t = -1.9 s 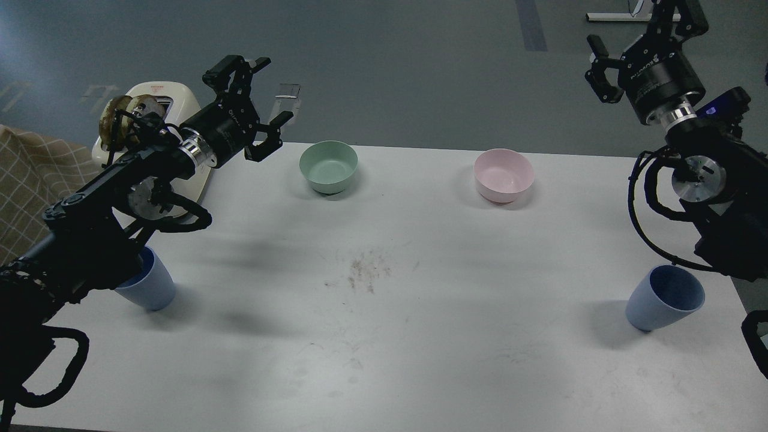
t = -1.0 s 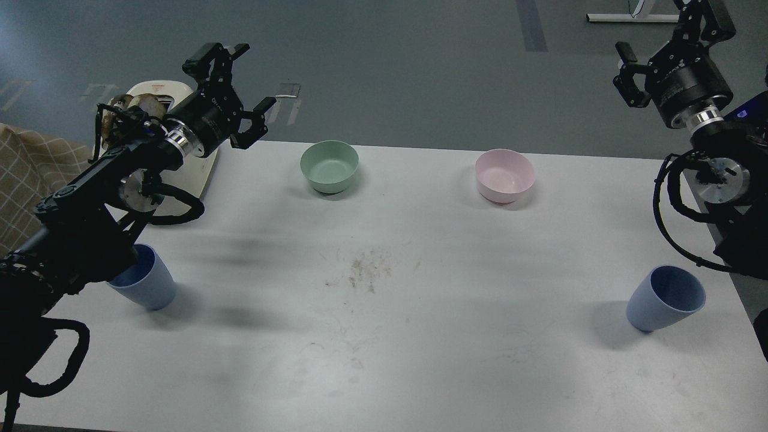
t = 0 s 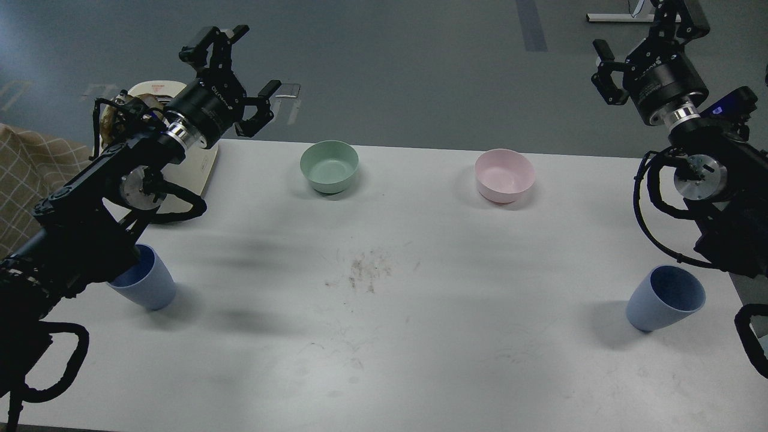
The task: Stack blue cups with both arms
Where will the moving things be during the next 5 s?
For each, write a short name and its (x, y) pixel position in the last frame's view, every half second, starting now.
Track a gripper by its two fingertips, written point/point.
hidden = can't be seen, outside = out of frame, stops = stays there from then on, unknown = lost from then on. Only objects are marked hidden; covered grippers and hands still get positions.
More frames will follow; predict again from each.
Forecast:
blue cup: (142, 277) (142, 277) (142, 277) (142, 277) (142, 277) (142, 277) (142, 277) (142, 277) (144, 277) (148, 277) (192, 232)
robot's left gripper: (244, 30)/(274, 79) (246, 34)/(276, 83) (247, 36)/(277, 85) (249, 35)/(278, 85) (250, 14)/(263, 67) (205, 23)/(185, 51) (139, 169)/(99, 158) (127, 251)/(86, 238) (135, 260)/(114, 254) (128, 258)/(128, 258) (167, 213)/(167, 213)
robot's right gripper: outside/(599, 39) outside/(599, 34) outside/(594, 31) outside/(593, 31) outside/(594, 27) outside/(598, 27) outside/(601, 27) outside/(593, 31) outside/(597, 31) outside/(596, 31) outside

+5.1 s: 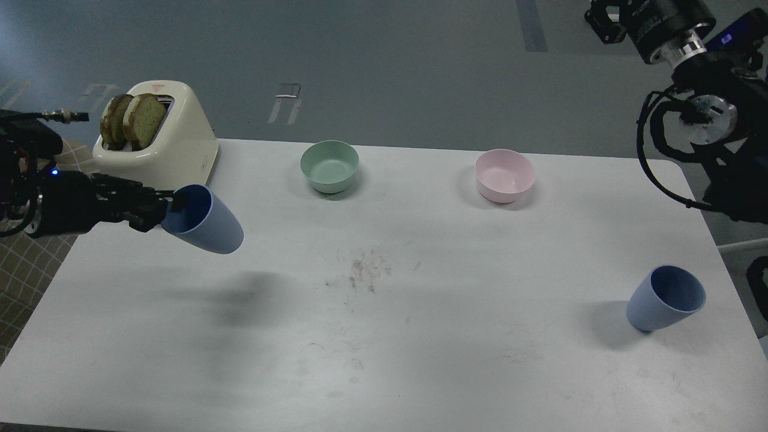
blue cup: (204, 220) (359, 210) (418, 229) (426, 264) stops
robot's left gripper: (189, 194)/(189, 194) (347, 184)/(347, 184) (413, 206)/(413, 206) (424, 242)/(424, 242) (425, 265)/(407, 227) (425, 224)/(402, 183) outside/(347, 23) (336, 4)/(330, 54) (351, 14)/(345, 65) (352, 28)/(347, 78) (354, 28)/(350, 77)
robot's right gripper: outside outside outside outside outside outside outside (696, 110)/(727, 128) (722, 284)/outside (698, 293)/(737, 293) (685, 298)/(711, 298)

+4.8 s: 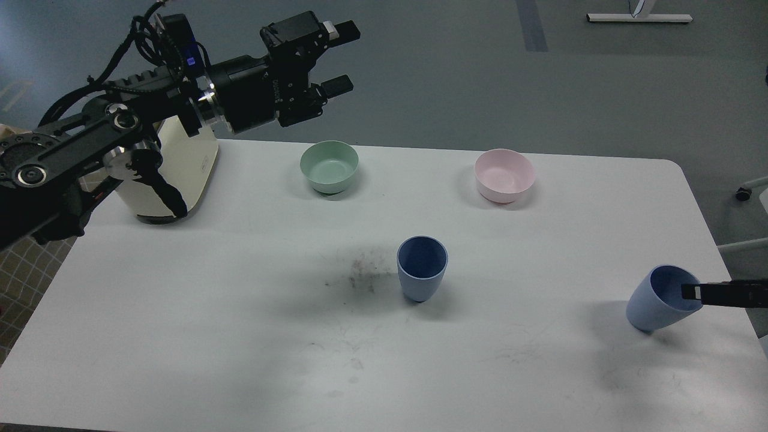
blue cup: (665, 299) (664, 299) (659, 244) (594, 184) (491, 181) (444, 225) (435, 234) (436, 238) (425, 251) stops
robot's left gripper: (353, 28)/(349, 78) (354, 31)/(349, 81) (351, 27)/(348, 77) (347, 25)/(343, 75) (346, 25)/(343, 75) (344, 24)/(341, 74) (342, 19)/(340, 70) (341, 17)/(339, 68) (340, 14)/(338, 66) (332, 10)/(331, 62) outside/(304, 51)
robot's right gripper: (686, 294)/(721, 294) (688, 300)/(692, 300) (694, 276)/(694, 276) (626, 128)/(626, 128) (494, 164)/(494, 164) (459, 206)/(459, 206) (445, 208)/(445, 208) (449, 216)/(449, 216) (439, 228)/(455, 204) (437, 95)/(479, 80) outside

